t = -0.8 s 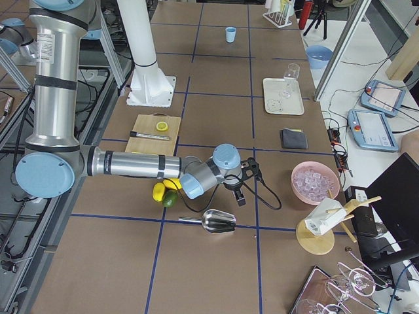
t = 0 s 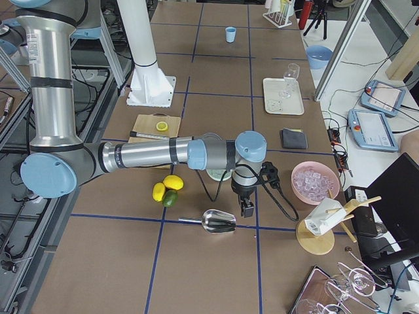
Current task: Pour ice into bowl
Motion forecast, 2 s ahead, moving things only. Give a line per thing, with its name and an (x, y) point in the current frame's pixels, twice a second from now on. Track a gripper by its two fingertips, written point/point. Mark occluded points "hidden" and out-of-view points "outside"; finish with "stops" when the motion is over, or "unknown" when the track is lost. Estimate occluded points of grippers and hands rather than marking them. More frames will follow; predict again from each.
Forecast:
robot's right gripper: (231, 196)/(236, 218) (215, 207)/(219, 230) (214, 208)/(218, 232) (215, 208)/(219, 231) (213, 213)/(217, 236)

